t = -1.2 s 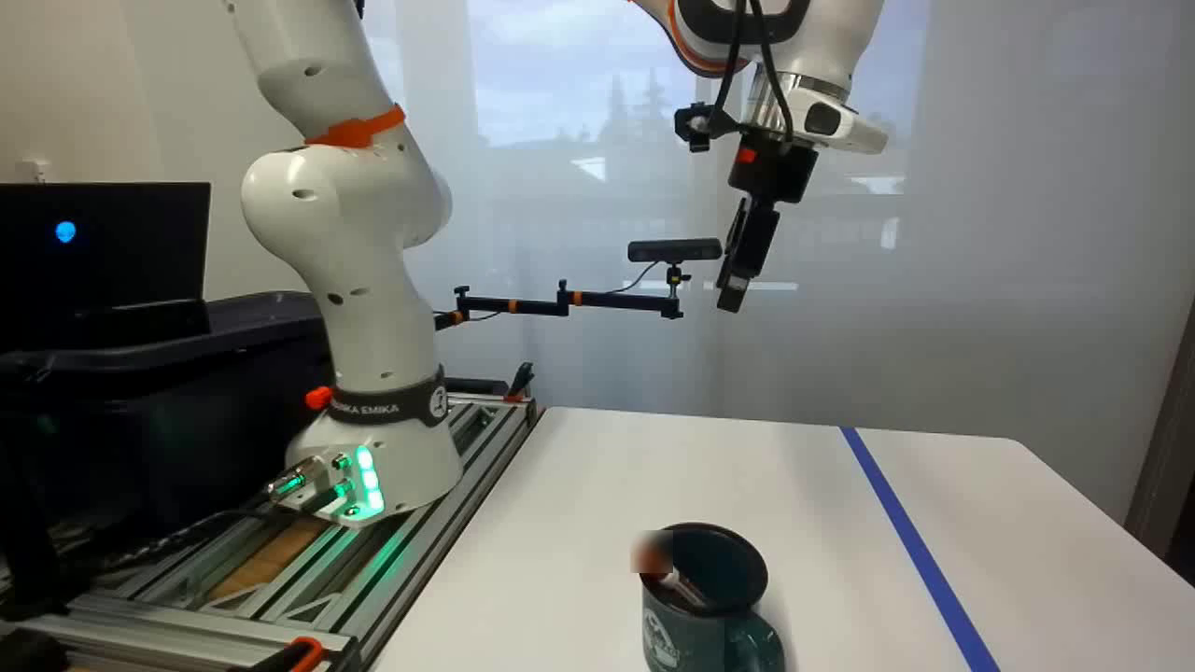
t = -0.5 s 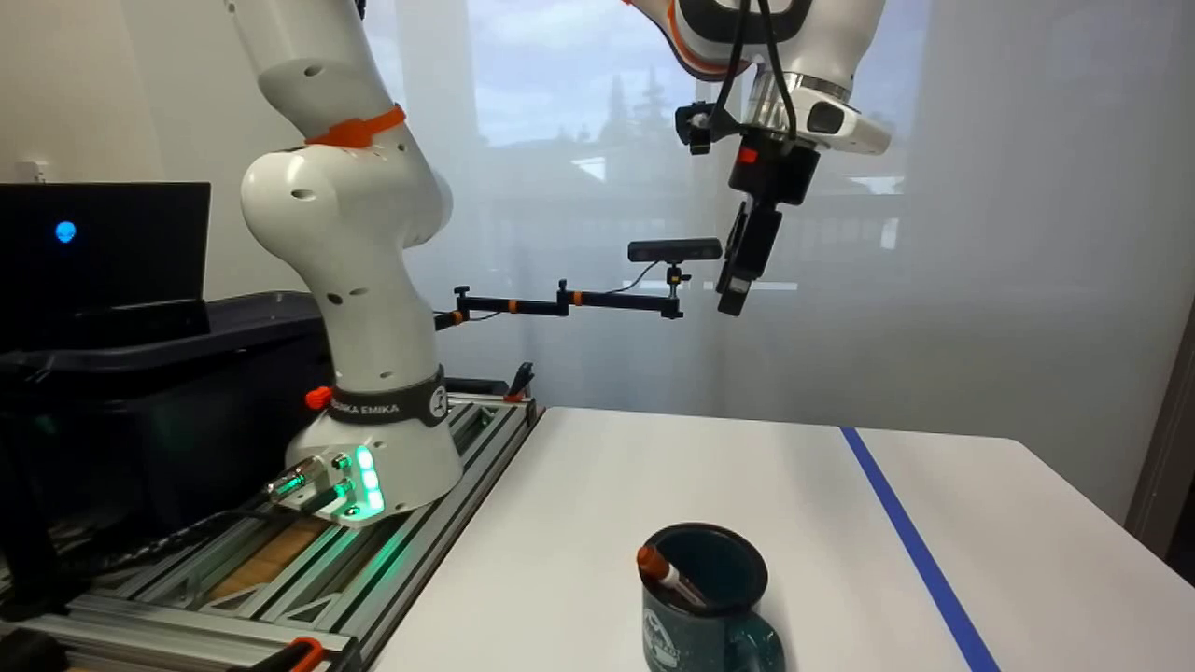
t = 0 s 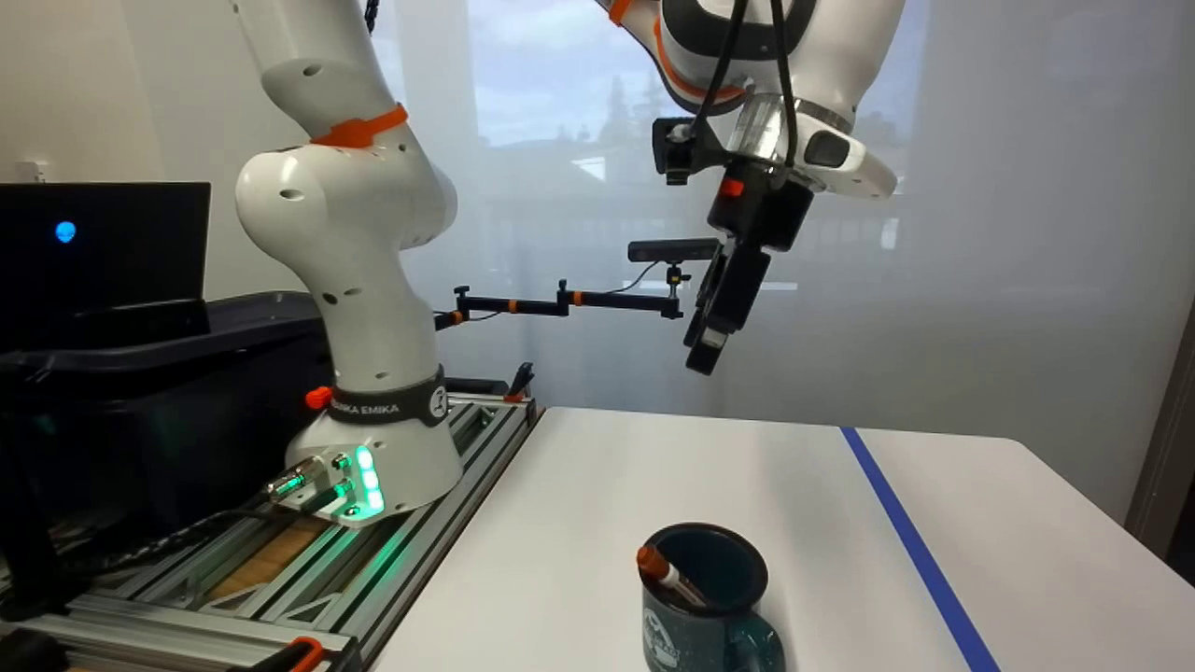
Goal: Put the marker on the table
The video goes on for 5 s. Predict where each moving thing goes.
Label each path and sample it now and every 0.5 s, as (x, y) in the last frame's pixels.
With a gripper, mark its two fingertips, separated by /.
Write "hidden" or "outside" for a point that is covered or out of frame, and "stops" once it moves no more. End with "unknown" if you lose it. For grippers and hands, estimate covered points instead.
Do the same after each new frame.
red Expo marker: (685, 592) (685, 592) (685, 592) (685, 592) (685, 592) (685, 593) (685, 595) (681, 584) (648, 489) (711, 444) (738, 485)
gripper: (699, 370)/(693, 349) (676, 473)/(654, 415) (674, 486)/(650, 425) (695, 531)/(660, 464) (692, 586)/(665, 524) (688, 603)/(673, 565) (677, 615)/(665, 579) (668, 600)/(662, 581) (631, 508)/(626, 492) (702, 458)/(694, 448) (745, 496)/(735, 486)

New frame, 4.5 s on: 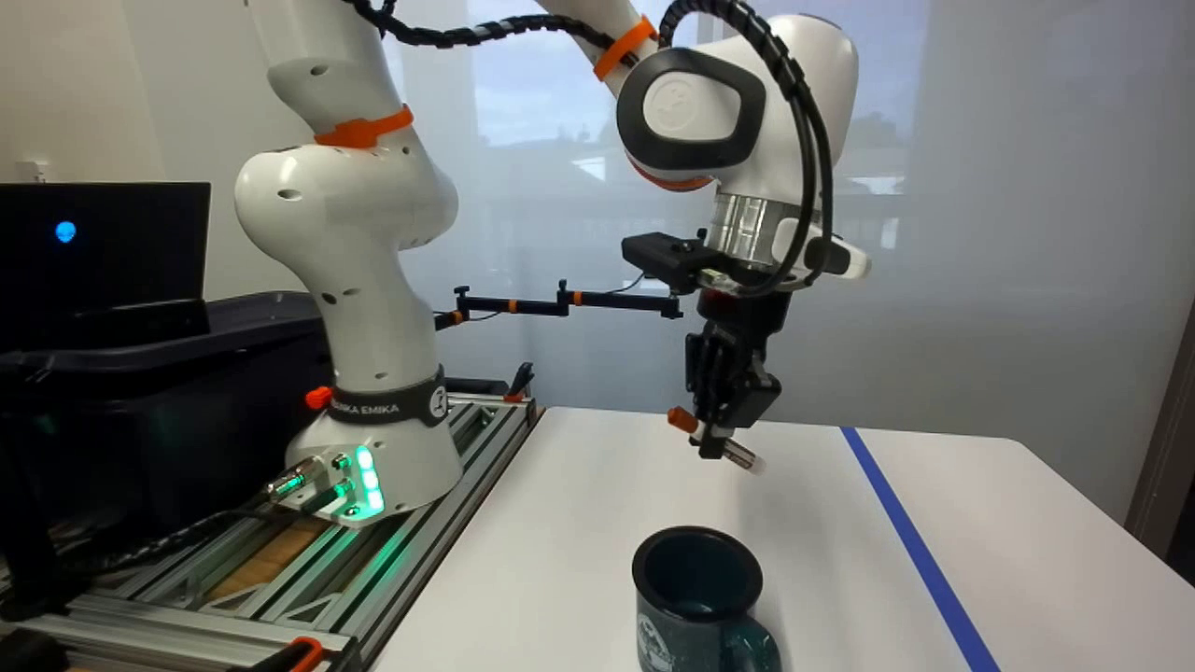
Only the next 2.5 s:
red Expo marker: (715, 441) (739, 488) (764, 536) (773, 558) (783, 581) (808, 603)
gripper: (708, 457)/(699, 448) (746, 500)/(736, 491) (763, 552)/(753, 540) (777, 533)/(748, 491) (777, 452)/(767, 393) (810, 458)/(808, 400)

